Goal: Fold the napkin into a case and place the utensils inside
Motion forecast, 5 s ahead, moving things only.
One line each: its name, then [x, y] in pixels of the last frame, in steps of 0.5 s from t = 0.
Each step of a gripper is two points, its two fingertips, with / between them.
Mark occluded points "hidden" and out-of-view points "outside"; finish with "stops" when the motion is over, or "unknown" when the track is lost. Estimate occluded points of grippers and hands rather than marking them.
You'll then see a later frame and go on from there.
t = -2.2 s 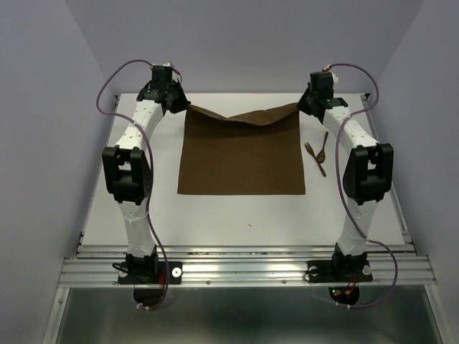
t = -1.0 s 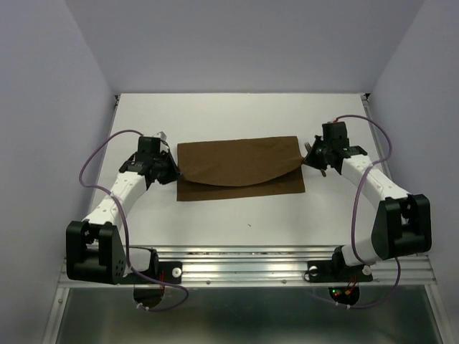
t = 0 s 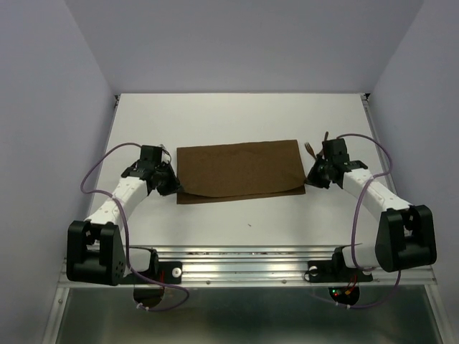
robot's left gripper: [182, 189]/[182, 189] [180, 181]/[180, 181] [178, 185]/[178, 185] [179, 191]/[179, 191] [178, 180]/[178, 180] [180, 198]/[180, 198] [172, 204]/[190, 191] [190, 151]/[196, 147] [228, 153]/[231, 151] stops
robot's right gripper: [306, 181]/[306, 181] [307, 176]/[307, 176] [307, 179]/[307, 179] [307, 187]/[307, 187] [311, 174]/[311, 174] [310, 189]/[310, 189] [302, 184]/[317, 194] [295, 149]/[296, 150] [240, 151]/[240, 151] [241, 151]/[241, 151] [267, 149]/[267, 149]

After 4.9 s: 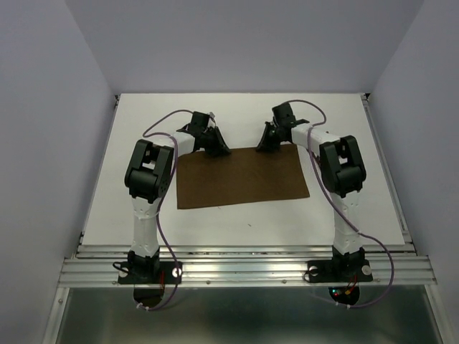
robot's left gripper: [227, 153]/[229, 152] [224, 151]/[226, 150] [200, 151]/[202, 149] [182, 152]/[185, 151] [177, 154]/[179, 152] [172, 143]/[177, 140] [176, 176]/[189, 169] [176, 180]/[186, 175] [184, 176]/[184, 176] [181, 171]/[181, 171] [175, 175]/[186, 171]
robot's right gripper: [259, 149]/[259, 149] [292, 148]/[292, 148] [293, 148]/[293, 148] [293, 148]/[293, 148] [294, 148]/[294, 148] [297, 140]/[298, 141] [299, 154]/[301, 155] [300, 158]/[303, 160] [302, 160]/[305, 161] [309, 170]/[312, 171] [305, 175]/[308, 177]

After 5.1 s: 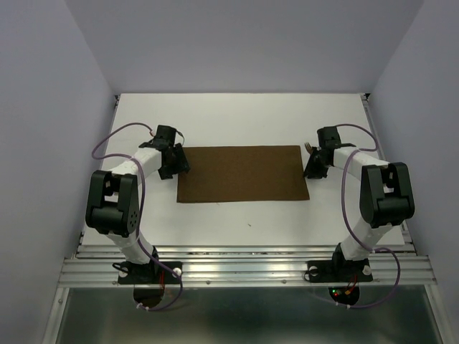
brown cloth napkin: [242, 173] [242, 173] [244, 173] [242, 174] [240, 173] [240, 171] [247, 173] [248, 173] [250, 173] stops
robot's left gripper: [173, 177]/[187, 171] [180, 179]/[186, 176] [187, 175]/[187, 175] [180, 172]/[180, 172] [181, 168]/[181, 168] [187, 158]/[187, 158] [218, 148]/[218, 148] [248, 155]/[248, 155] [259, 165]/[259, 165] [267, 164]/[267, 164] [273, 167]/[273, 167]
robot's right gripper: [304, 175]/[307, 177] [303, 175]/[306, 176] [302, 175]/[305, 176] [303, 171]/[306, 172] [295, 171]/[300, 174] [295, 173]/[295, 173] [284, 175]/[284, 175] [281, 174]/[281, 174] stops

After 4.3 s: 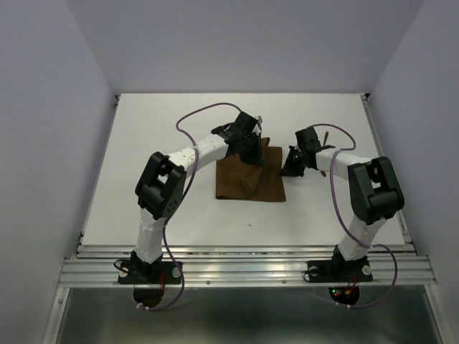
robot's left gripper: [264, 165]/[264, 165] [270, 166]/[270, 166] [276, 165]/[276, 165] [278, 168]/[278, 168] [280, 167]/[280, 167] [282, 167]/[282, 167] [280, 168]/[280, 168] [277, 170]/[277, 170] [274, 168]/[274, 168] [276, 168]/[276, 168] [277, 171]/[277, 171]

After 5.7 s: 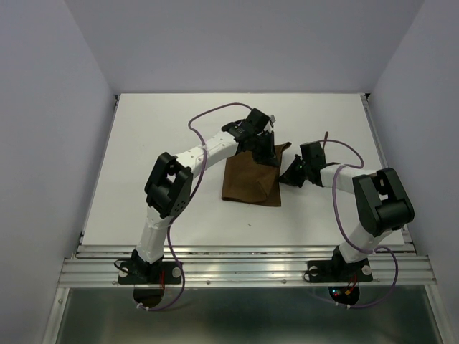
robot's left gripper: [279, 166]/[279, 166] [275, 168]/[288, 165] [261, 163]/[275, 160] [240, 178]/[246, 177] [235, 197]/[235, 197] [236, 173]/[236, 173] [237, 158]/[237, 158] [238, 163]/[238, 163] [233, 203]/[233, 203] [236, 190]/[236, 190] [223, 167]/[223, 167]
robot's right gripper: [279, 179]/[279, 179] [279, 179]/[279, 179] [287, 179]/[287, 180] [299, 178]/[300, 178] [285, 195]/[286, 195] [285, 159]/[286, 159] [283, 151]/[283, 152] [288, 157]/[289, 158] [286, 195]/[287, 196] [293, 189]/[297, 191] [294, 201]/[298, 203]

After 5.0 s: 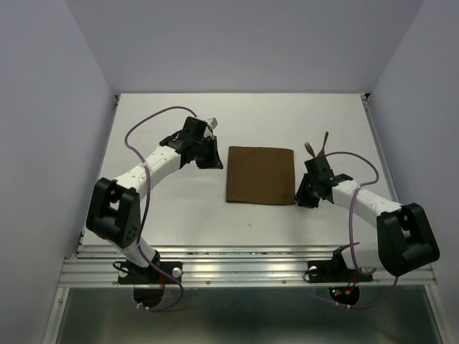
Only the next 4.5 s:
robot's right gripper: [294, 201]/[298, 203] [293, 202]/[293, 202] [293, 198]/[293, 198] [280, 175]/[280, 175] [259, 155]/[259, 155] [248, 150]/[248, 150] [243, 149]/[243, 149] [240, 150]/[240, 150] [241, 149]/[241, 149] [238, 146]/[248, 150]

